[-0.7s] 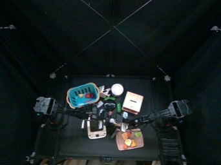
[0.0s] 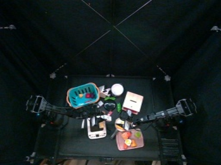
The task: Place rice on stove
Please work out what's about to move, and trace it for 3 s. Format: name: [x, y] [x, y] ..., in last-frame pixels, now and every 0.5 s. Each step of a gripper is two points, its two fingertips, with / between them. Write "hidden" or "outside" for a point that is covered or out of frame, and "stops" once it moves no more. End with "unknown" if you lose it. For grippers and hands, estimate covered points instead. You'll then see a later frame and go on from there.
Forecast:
robot's left gripper: [105, 114]/[106, 121] [103, 110]/[103, 117] [97, 106]/[100, 112] [92, 113]/[97, 118] [88, 121]/[94, 124] [87, 124]/[94, 126] [88, 124]/[95, 127]

